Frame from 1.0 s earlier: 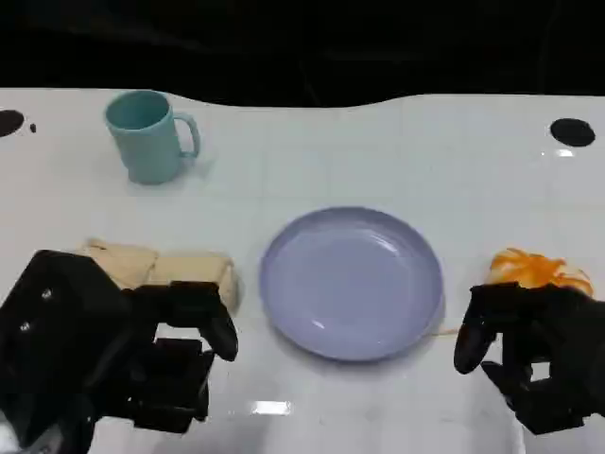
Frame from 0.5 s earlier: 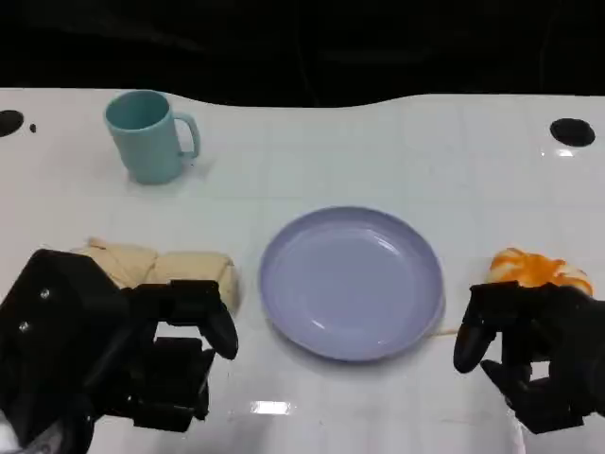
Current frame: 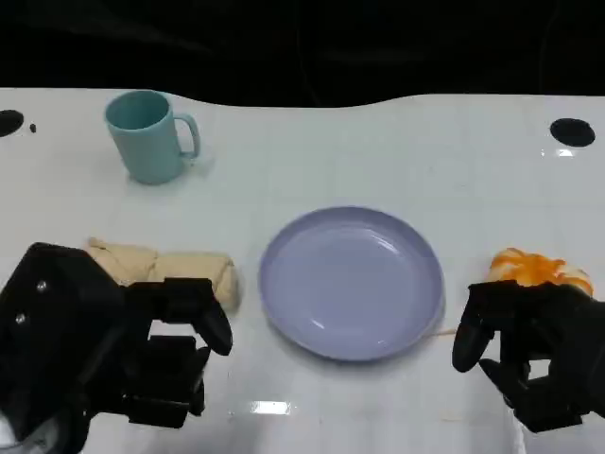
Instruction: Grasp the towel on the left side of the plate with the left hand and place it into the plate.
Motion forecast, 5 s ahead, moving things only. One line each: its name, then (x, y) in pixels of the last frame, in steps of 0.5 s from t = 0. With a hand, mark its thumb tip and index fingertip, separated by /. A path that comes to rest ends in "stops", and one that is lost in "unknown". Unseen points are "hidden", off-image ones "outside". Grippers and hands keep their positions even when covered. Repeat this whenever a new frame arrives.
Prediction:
rolled beige towel: (155, 278) (155, 278) (155, 278) (155, 278) (156, 271) (154, 270) (188, 244) (245, 202) (290, 238) (335, 274) (350, 286)
left black robot hand: (206, 350)/(224, 352) (191, 330)/(211, 288) (176, 311)/(197, 225) (170, 304)/(190, 223) (172, 296)/(183, 243) (170, 296)/(177, 244) (197, 273)/(207, 217) (243, 236)/(261, 172) (287, 269)/(315, 198) (332, 303)/(370, 224) (344, 309)/(382, 225)
right black robot hand: (481, 360)/(460, 369) (476, 360)/(456, 368) (472, 360)/(451, 368) stops

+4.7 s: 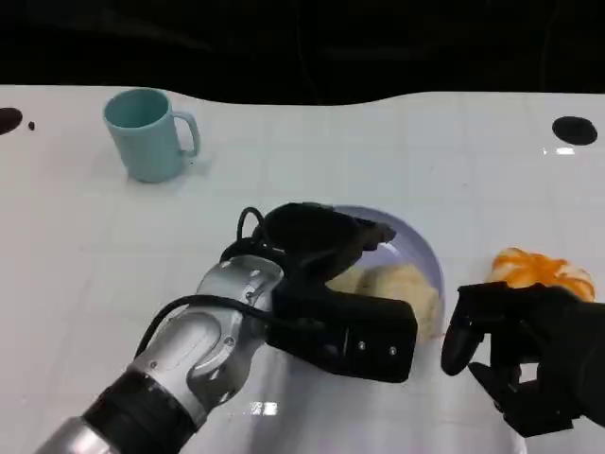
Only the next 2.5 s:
left black robot hand: (350, 316)/(391, 235) (340, 304)/(375, 219) (314, 287)/(348, 225) (255, 301)/(287, 291) (209, 352)/(229, 358) (210, 354)/(229, 358)
right black robot hand: (470, 364)/(450, 372) (469, 364)/(450, 372) (469, 364)/(450, 373) (468, 364)/(448, 372) (474, 363)/(454, 370) (483, 362)/(463, 370)

